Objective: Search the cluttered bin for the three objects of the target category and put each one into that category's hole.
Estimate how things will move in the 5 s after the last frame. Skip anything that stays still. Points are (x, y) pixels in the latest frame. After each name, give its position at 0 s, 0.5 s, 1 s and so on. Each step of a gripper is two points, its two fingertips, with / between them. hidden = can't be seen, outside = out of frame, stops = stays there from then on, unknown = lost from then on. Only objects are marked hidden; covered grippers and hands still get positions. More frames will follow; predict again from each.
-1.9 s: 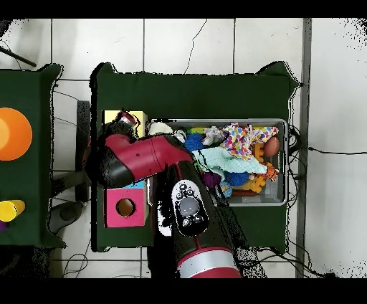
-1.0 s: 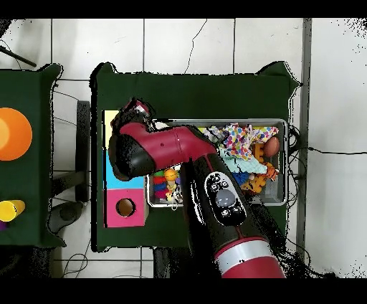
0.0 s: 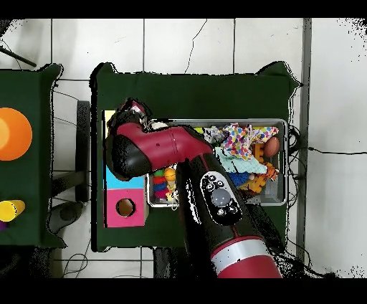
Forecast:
gripper: (122, 108)/(131, 99) (118, 106)/(127, 97) (122, 104)/(131, 95) (126, 104)/(136, 95) (124, 106)/(134, 97) (124, 109)/(133, 100) (125, 112)/(134, 103) (124, 111)/(133, 103) (125, 110)/(134, 102) (131, 110)/(140, 102) (131, 112)/(141, 103)

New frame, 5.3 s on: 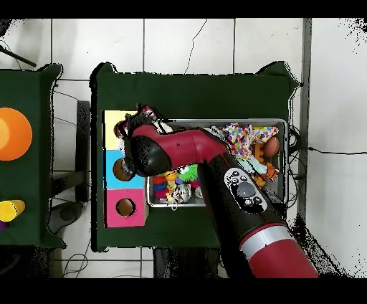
gripper: (131, 113)/(141, 104) (131, 115)/(140, 107) (131, 116)/(140, 108) (129, 115)/(139, 107) (127, 124)/(136, 116) (126, 131)/(135, 123) (127, 131)/(136, 122) stops

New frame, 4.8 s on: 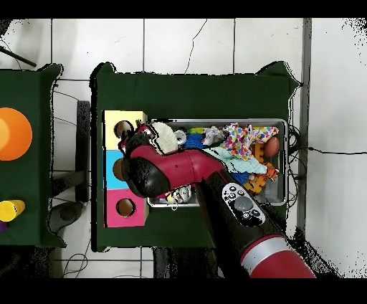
gripper: (129, 129)/(138, 121) (130, 135)/(139, 127) (131, 139)/(140, 131) (132, 140)/(141, 132) (132, 143)/(140, 135) stops

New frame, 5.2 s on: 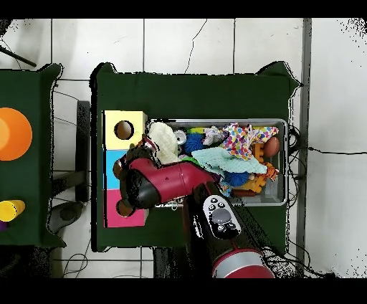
gripper: (135, 143)/(144, 135) (140, 142)/(148, 134) (140, 141)/(149, 134) (140, 141)/(149, 134) (139, 139)/(148, 131) (139, 135)/(148, 127) (139, 131)/(148, 123) (143, 126)/(153, 118) (150, 122)/(160, 115) (141, 126)/(151, 118) (140, 131)/(149, 124)

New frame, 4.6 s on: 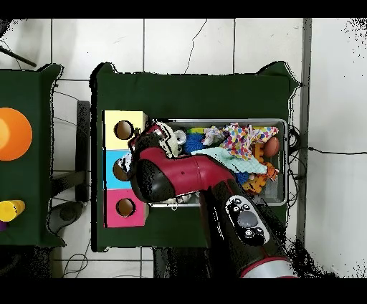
red plastic cup: hidden hidden hidden hidden hidden hidden hidden hidden (12, 123) (19, 121) (20, 122)
gripper: (141, 127)/(150, 119) (140, 132)/(149, 124) (139, 134)/(149, 126) (139, 133)/(148, 126) (139, 133)/(148, 125) (144, 136)/(154, 129) (146, 141)/(156, 134) (137, 146)/(146, 139) (135, 146)/(144, 138) (141, 144)/(150, 136) (142, 141)/(151, 134)

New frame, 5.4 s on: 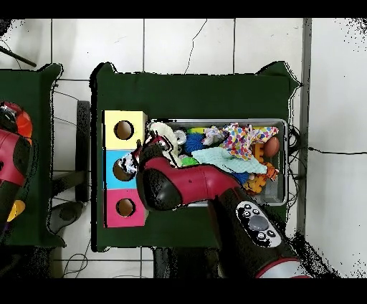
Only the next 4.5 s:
red plastic cup: (21, 124) (20, 124) (18, 126) (16, 128) (19, 129) (23, 132) (25, 134) (24, 134) (21, 136) (18, 141)
gripper: (143, 139)/(152, 131) (147, 141)/(157, 134) (146, 149)/(156, 141) (140, 152)/(149, 145) (139, 158)/(148, 150) (136, 155)/(145, 147) (134, 150)/(142, 142) (134, 146)/(143, 138) (129, 132)/(140, 124) (131, 114)/(142, 106)

